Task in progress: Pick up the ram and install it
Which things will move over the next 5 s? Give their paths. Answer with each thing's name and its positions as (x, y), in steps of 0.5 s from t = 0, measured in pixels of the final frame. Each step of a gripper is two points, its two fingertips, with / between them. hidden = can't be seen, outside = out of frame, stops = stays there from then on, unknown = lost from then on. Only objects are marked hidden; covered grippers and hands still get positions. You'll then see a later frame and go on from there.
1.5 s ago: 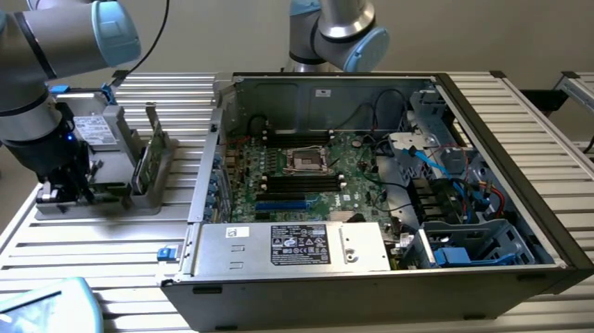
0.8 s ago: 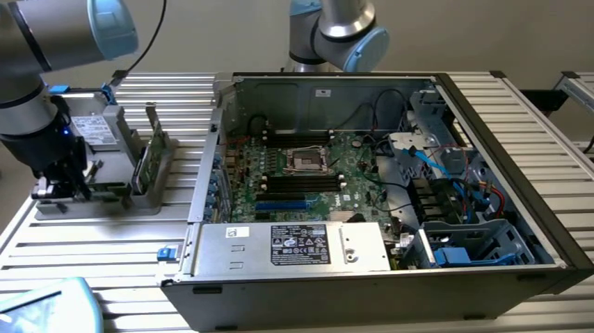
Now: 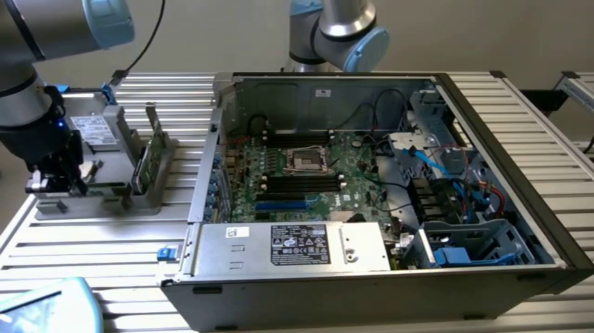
green RAM stick: (76, 192) (72, 187) (69, 182) (65, 177) (67, 171) (70, 165) (74, 160) (82, 153) (91, 146) (100, 140) (109, 133)
gripper: (78, 191)/(77, 193) (74, 186)/(74, 188) (71, 181)/(70, 183) (70, 175)/(69, 176) (74, 169)/(73, 171) (77, 164)/(76, 166) (81, 158)/(80, 159) (86, 151)/(86, 153) (94, 145)/(93, 147) (104, 139)/(103, 141) (115, 132)/(115, 134)

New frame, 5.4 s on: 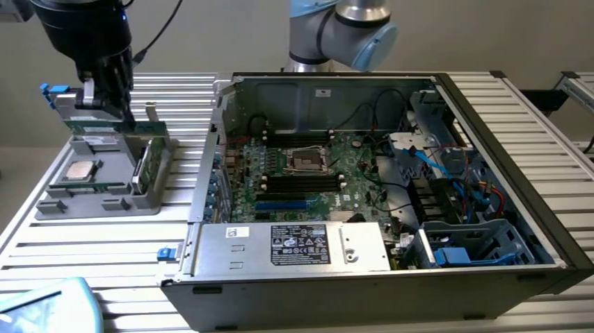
green RAM stick: (116, 128) (129, 121) (141, 114) (154, 107) (167, 103) (182, 100) (199, 100) (216, 100) (234, 100) (252, 100) (269, 100)
gripper: (125, 126)/(124, 128) (137, 119)/(137, 121) (150, 111)/(150, 113) (164, 105)/(163, 107) (177, 99)/(176, 101) (191, 98)/(191, 100) (208, 98)/(207, 100) (225, 98)/(225, 100) (243, 98)/(243, 100) (260, 97)/(260, 99) (277, 98)/(277, 100)

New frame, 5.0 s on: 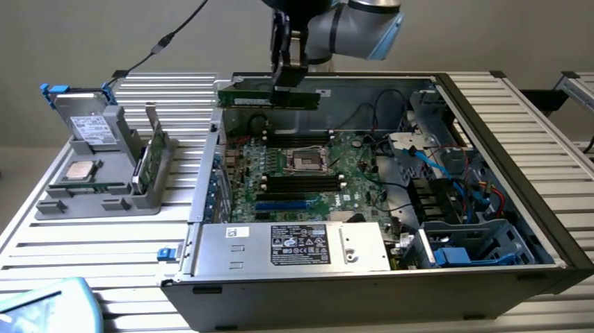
green RAM stick: (269, 100) (286, 101) (298, 102) (304, 103) (304, 104) (305, 107) (306, 109) stops
gripper: (277, 98)/(277, 100) (294, 100)/(294, 101) (309, 101)/(310, 103) (312, 101)/(312, 102) (311, 102)/(311, 104) (311, 105)/(312, 106) (313, 107)/(313, 109) stops

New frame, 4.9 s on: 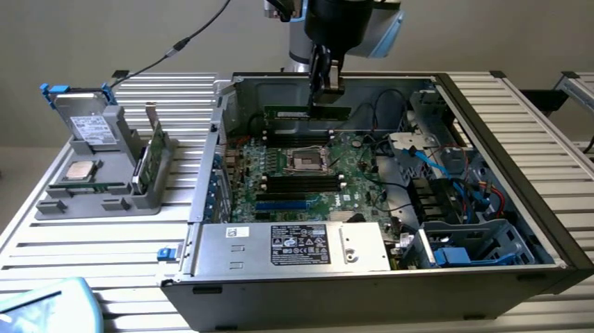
green RAM stick: (307, 113) (307, 113) (307, 115) (306, 118) (306, 123) (306, 127) (306, 131) (305, 137) (305, 143) (305, 149) (305, 154)
gripper: (314, 111)/(314, 113) (314, 111)/(314, 113) (314, 112)/(314, 113) (313, 116)/(314, 118) (313, 121)/(313, 123) (313, 126)/(313, 127) (312, 130)/(312, 132) (312, 135)/(312, 137) (312, 141)/(312, 143) (312, 148)/(312, 150) (312, 153)/(312, 155)

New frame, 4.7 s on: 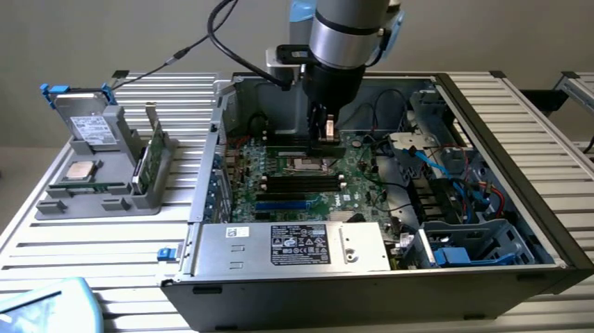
green RAM stick: (305, 152) (305, 156) (305, 160) (305, 165) (304, 168) (304, 171) stops
gripper: (312, 151)/(312, 152) (312, 155)/(312, 157) (311, 159)/(312, 160) (311, 163)/(311, 164) (312, 167)/(312, 168) (312, 171)/(312, 172) stops

